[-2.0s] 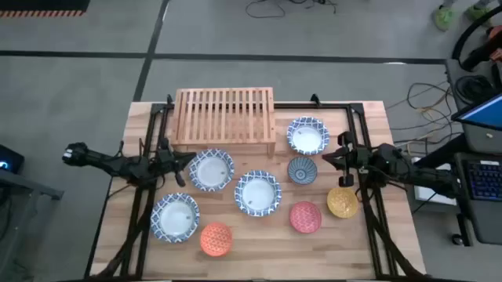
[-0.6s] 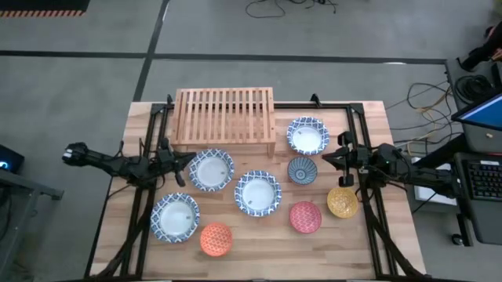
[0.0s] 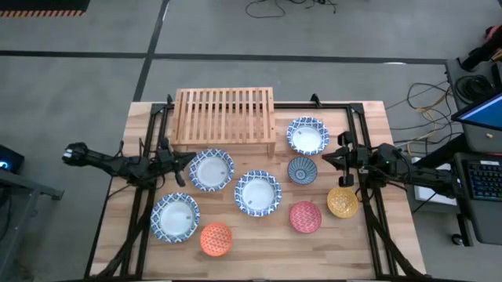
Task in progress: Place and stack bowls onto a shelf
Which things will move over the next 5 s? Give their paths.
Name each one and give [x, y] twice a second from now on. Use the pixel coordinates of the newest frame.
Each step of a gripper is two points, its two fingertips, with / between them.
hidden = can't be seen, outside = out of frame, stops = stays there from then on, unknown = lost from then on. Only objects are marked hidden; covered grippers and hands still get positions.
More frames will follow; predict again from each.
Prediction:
robot's left gripper: [196, 153]/[196, 153] [196, 153]/[196, 153] [191, 146]/[191, 146] [182, 147]/[182, 147] [189, 149]/[189, 149] [200, 148]/[200, 148] [204, 151]/[204, 151] stops
robot's right gripper: [318, 158]/[318, 158] [318, 158]/[318, 158] [320, 156]/[320, 156] [321, 148]/[321, 148] [309, 144]/[309, 144] [308, 143]/[308, 143] [285, 146]/[285, 146] [280, 174]/[280, 174] [285, 179]/[285, 179] [283, 179]/[283, 178] [295, 184]/[297, 175]

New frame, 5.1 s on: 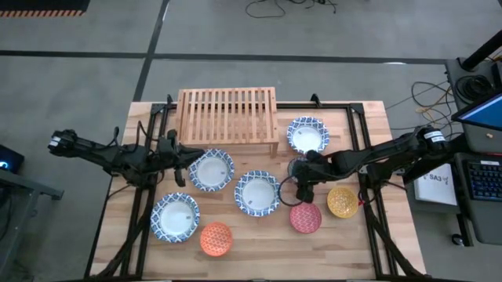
blue striped bowl: [302, 171] [302, 170] [302, 169] [302, 168] [295, 161] [285, 147] [258, 131] [252, 123] [248, 116] hidden hidden
robot's left gripper: [205, 151]/[205, 151] [205, 151]/[205, 151] [205, 151]/[205, 151] [205, 151]/[205, 151] [205, 151]/[205, 151] [205, 151]/[205, 151] [203, 150]/[203, 150] [195, 155]/[195, 155] stops
robot's right gripper: [295, 184]/[297, 175] [295, 189]/[298, 180] [297, 185]/[297, 184] [297, 183]/[297, 183] [289, 181]/[289, 180] [279, 168]/[279, 167] [256, 150]/[256, 149] [245, 136]/[245, 135] [247, 131]/[247, 130] stops

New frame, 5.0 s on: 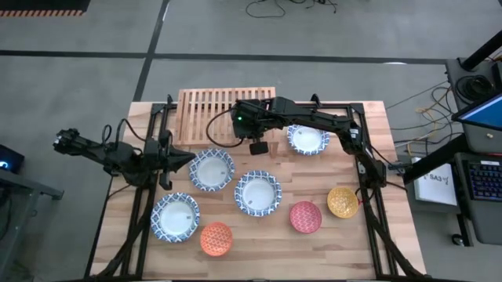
robot's left gripper: [196, 156]/[196, 156] [196, 156]/[196, 156] [196, 156]/[196, 156] [196, 156]/[196, 156] [196, 156]/[196, 156] [196, 156]/[196, 156] [197, 157]/[197, 157] [204, 161]/[204, 161] [217, 172]/[217, 172] [222, 184]/[222, 184] [215, 195]/[215, 196]
robot's right gripper: [247, 131]/[247, 130] [247, 131]/[247, 131] [245, 132]/[244, 127] [244, 129]/[244, 124] [256, 122]/[256, 122] [268, 124]/[268, 124] [274, 143]/[274, 143] [286, 164]/[286, 164] [296, 175]/[296, 175] [303, 176]/[303, 176] [303, 176]/[303, 176]

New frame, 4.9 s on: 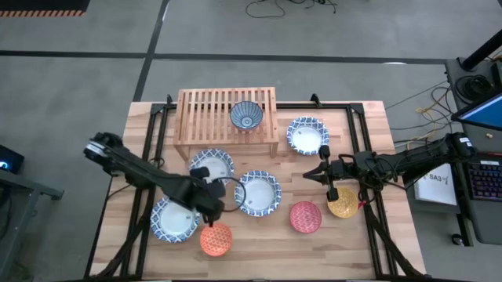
white bowl with blue patterned rim: [211, 170] [211, 170] [211, 170] [211, 170] [211, 172] [210, 172] [211, 163] [205, 137] [201, 120] [202, 118] [204, 116]
robot's left gripper: [216, 194]/[216, 194] [212, 186]/[213, 195] [215, 187]/[217, 195] [215, 187]/[216, 193] [216, 190]/[216, 190] [212, 191]/[212, 191] [213, 191]/[213, 191] [205, 154]/[205, 154] [204, 130]/[204, 130] stops

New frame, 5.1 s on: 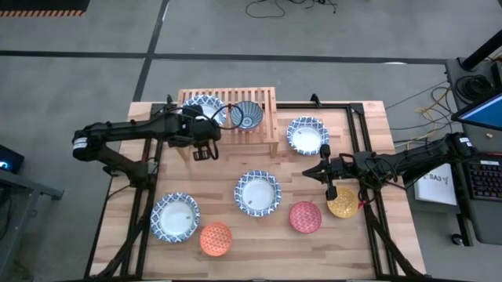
robot's left gripper: [205, 128]/[206, 133] [206, 123]/[209, 136] [209, 128]/[213, 143] [218, 153]/[221, 169] [211, 149]/[217, 163] [198, 141]/[205, 154] [185, 132]/[193, 143] stops
robot's right gripper: [302, 173]/[302, 173] [302, 173]/[302, 173] [302, 172]/[302, 172] [301, 163]/[301, 163] [312, 161]/[312, 161] [307, 155]/[307, 155] [305, 155]/[305, 155] [301, 157]/[306, 152] [303, 160]/[305, 152] [303, 153]/[305, 147] [304, 151]/[305, 146]

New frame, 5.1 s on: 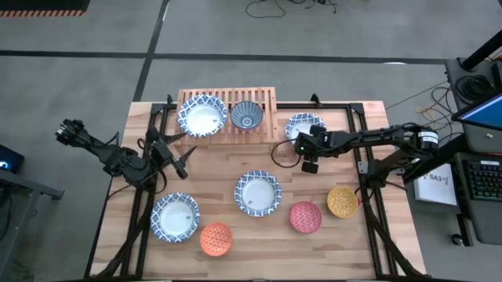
white bowl with blue patterned rim: [305, 132] [307, 133] [276, 117] [245, 102] [218, 93] [209, 108] [208, 114] [204, 112] stops
robot's left gripper: [187, 133]/[196, 145] [187, 134]/[196, 145] [183, 130]/[192, 141] [178, 127]/[187, 138] stops
robot's right gripper: [304, 152]/[305, 147] [305, 149]/[305, 149] [307, 117]/[307, 117] [261, 104]/[261, 104] [229, 110]/[229, 110] [223, 120]/[222, 119] [221, 121]/[220, 115] [218, 121]/[218, 117] [217, 123]/[217, 121] [236, 145]/[236, 143] [258, 181]/[262, 175]

